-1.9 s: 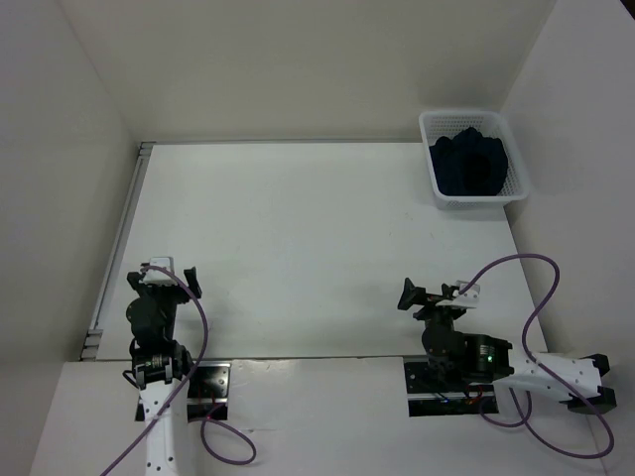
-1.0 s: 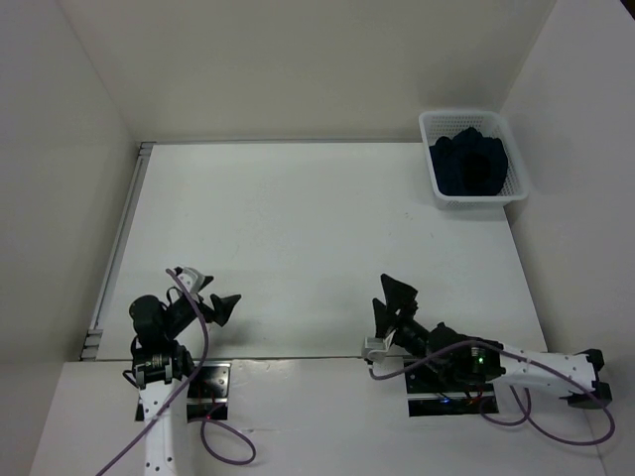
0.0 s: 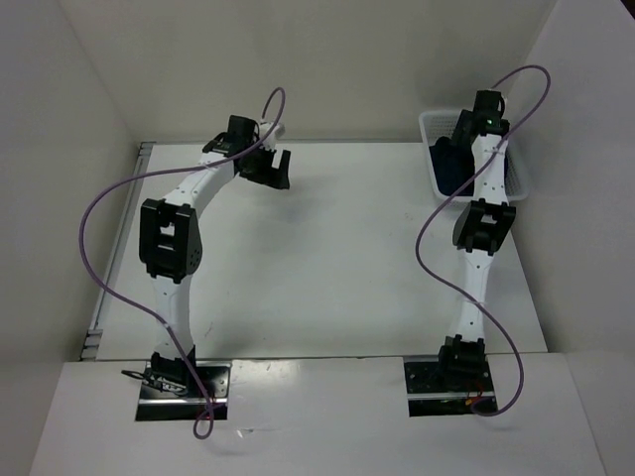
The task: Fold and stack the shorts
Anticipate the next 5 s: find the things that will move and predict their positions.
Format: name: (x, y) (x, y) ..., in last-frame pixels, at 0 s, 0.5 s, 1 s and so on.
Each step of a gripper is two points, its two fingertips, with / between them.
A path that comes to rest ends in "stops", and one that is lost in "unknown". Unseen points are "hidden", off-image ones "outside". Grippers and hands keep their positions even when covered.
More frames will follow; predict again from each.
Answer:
navy blue shorts: (468, 164) (468, 164) (466, 165) (380, 122) (276, 175) (251, 223) (246, 234) (248, 232) (281, 223) (315, 230) (316, 231)
robot's left gripper: (266, 178)/(289, 186) (276, 180)/(299, 189) (279, 188)/(301, 197) (265, 162)/(291, 174) (189, 178)/(224, 187) (170, 206)/(205, 211) (176, 229)/(207, 231) (178, 241)/(209, 241) (193, 244)/(222, 247) (253, 247)/(277, 260) (242, 245)/(267, 255)
robot's right gripper: (458, 145)/(483, 152) (442, 165)/(468, 171) (461, 160)/(462, 160) (449, 73)/(450, 74) (309, 79)/(347, 71) (319, 201)/(348, 183) (269, 232)/(286, 219) (265, 244)/(265, 243) (315, 181)/(315, 181) (357, 203)/(357, 203) (363, 208)/(363, 208)

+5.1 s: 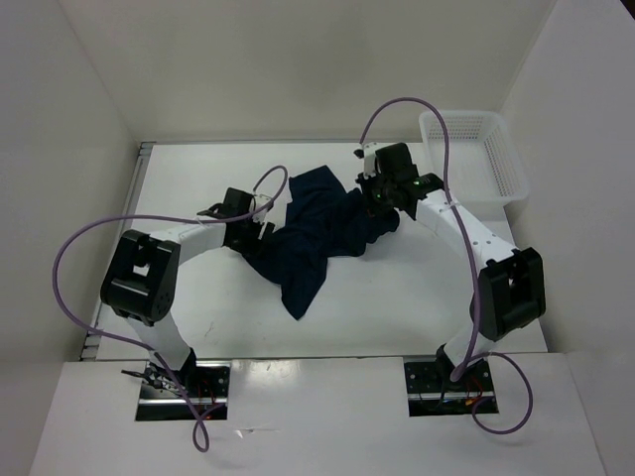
navy blue shorts: (316, 231) (319, 218) (303, 175) (310, 221) (313, 238) (313, 238) (309, 188) (310, 197) (313, 247) (314, 258) (314, 258)
robot's left gripper: (245, 248)/(264, 256) (251, 217)/(251, 217) (197, 163)/(197, 163) (209, 274)/(209, 274) (210, 275)/(210, 275) (209, 276)/(209, 276) (183, 164)/(183, 164) (196, 262)/(196, 262) (200, 294)/(206, 296) (205, 253)/(222, 257) (224, 258)/(233, 260)
robot's right gripper: (364, 207)/(364, 207) (376, 155)/(376, 155) (379, 151)/(379, 151) (382, 256)/(401, 243) (360, 261)/(374, 249) (366, 262)/(366, 262) (358, 119)/(358, 119) (377, 241)/(377, 241) (391, 276)/(391, 276) (400, 292)/(404, 283) (405, 292)/(408, 286)

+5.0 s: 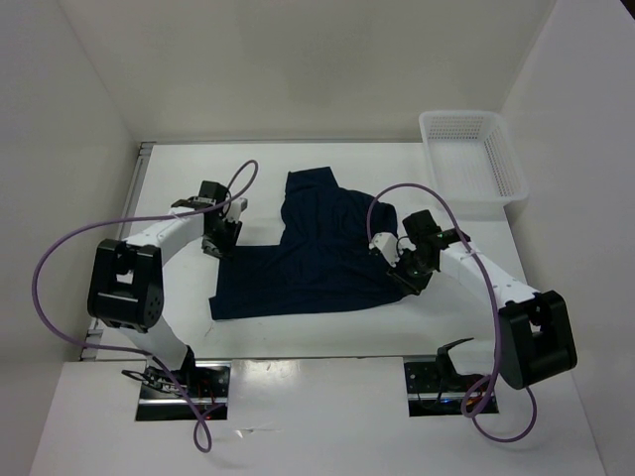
navy blue shorts: (314, 258) (314, 256) (315, 248) (316, 242) (316, 242) (316, 242) (316, 244) (314, 255) (313, 257) (312, 256) (307, 246)
robot's left gripper: (224, 258)/(232, 260) (230, 262)/(233, 263) (223, 254)/(223, 254) (208, 231)/(221, 234) (210, 266)/(224, 269) (222, 271)/(227, 272) (214, 280)/(214, 280) (205, 313)/(216, 318) (208, 243)/(220, 246) (223, 261)/(232, 263) (214, 232)/(224, 233)
robot's right gripper: (405, 292)/(408, 286) (406, 290)/(408, 286) (410, 289)/(410, 289) (407, 282)/(407, 282) (403, 274)/(403, 274) (404, 277)/(404, 277) (409, 283)/(409, 283) (412, 298)/(417, 278) (388, 239)/(388, 238) (372, 292)/(372, 292) (371, 297)/(371, 297)

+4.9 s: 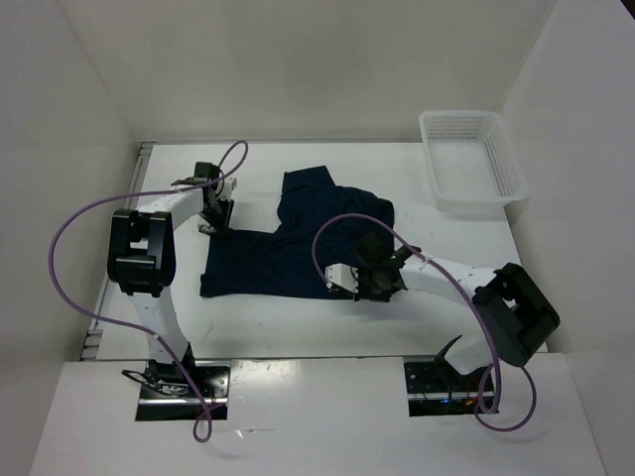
robot's left gripper: (216, 237)/(225, 238) (207, 229)/(223, 230) (209, 270)/(223, 271) (204, 286)/(206, 287) (197, 303)/(209, 306) (211, 253)/(223, 255) (215, 232)/(226, 234) (215, 211)/(236, 215) (266, 164)/(285, 169) (281, 172)/(301, 179) (287, 177)/(287, 177)
robot's right gripper: (371, 297)/(371, 297) (350, 271)/(350, 271) (350, 271)/(350, 271) (355, 276)/(355, 276) (353, 273)/(353, 273) (359, 276)/(359, 276) (374, 284)/(374, 284) (327, 237)/(331, 227) (361, 192)/(374, 189) (368, 192)/(385, 189) (373, 206)/(386, 203)

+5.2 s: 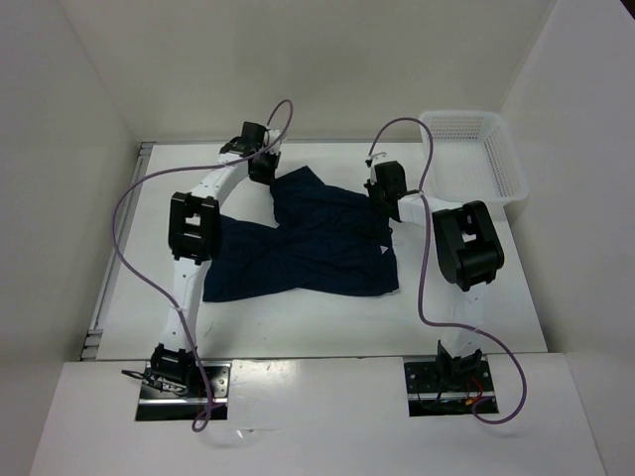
navy blue shorts: (305, 244) (300, 246) (294, 243) (285, 249) (283, 247) (283, 247) (283, 247) (285, 243) (288, 238) (299, 254) (302, 270)
robot's left gripper: (274, 184)/(274, 184) (245, 185)/(245, 185) (229, 142)/(229, 142) (222, 246)/(233, 249) (212, 191)/(229, 193) (244, 196)/(261, 200) (241, 205)/(246, 206) (240, 209)/(240, 209) (189, 166)/(189, 166) (205, 264)/(205, 264) (211, 299)/(211, 299)
robot's right gripper: (378, 205)/(379, 204) (365, 201)/(365, 201) (360, 172)/(360, 172) (350, 213)/(350, 213) (353, 216)/(353, 216) (353, 217)/(353, 217) (353, 217)/(353, 217) (354, 214)/(354, 214) (359, 184)/(359, 184) (370, 192)/(370, 192) (382, 265)/(384, 256)

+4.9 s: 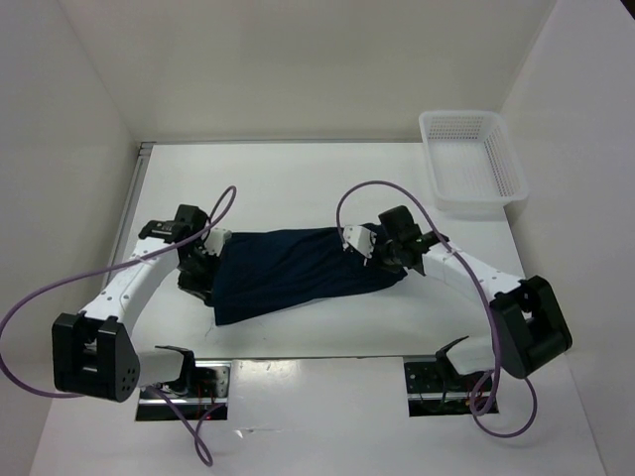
navy blue shorts: (302, 270) (303, 271) (303, 271) (303, 271) (306, 276) (306, 279) (307, 280) (309, 281) (308, 254) (302, 239) (302, 239)
robot's left gripper: (210, 300)/(210, 300) (215, 299)/(215, 299) (215, 297)/(215, 297) (214, 297)/(214, 297) (213, 296)/(213, 296) (207, 294)/(220, 298) (220, 247)/(237, 251) (229, 249)/(240, 250) (235, 237)/(235, 237) (219, 215)/(235, 217) (208, 261)/(223, 264)
robot's right gripper: (380, 260)/(380, 260) (370, 250)/(378, 232) (370, 264)/(378, 250) (382, 255)/(382, 255) (389, 281)/(389, 281) (389, 301)/(388, 280) (383, 239)/(401, 228) (384, 266)/(400, 256) (388, 234)/(389, 233) (377, 199)/(395, 191) (367, 241)/(378, 229)

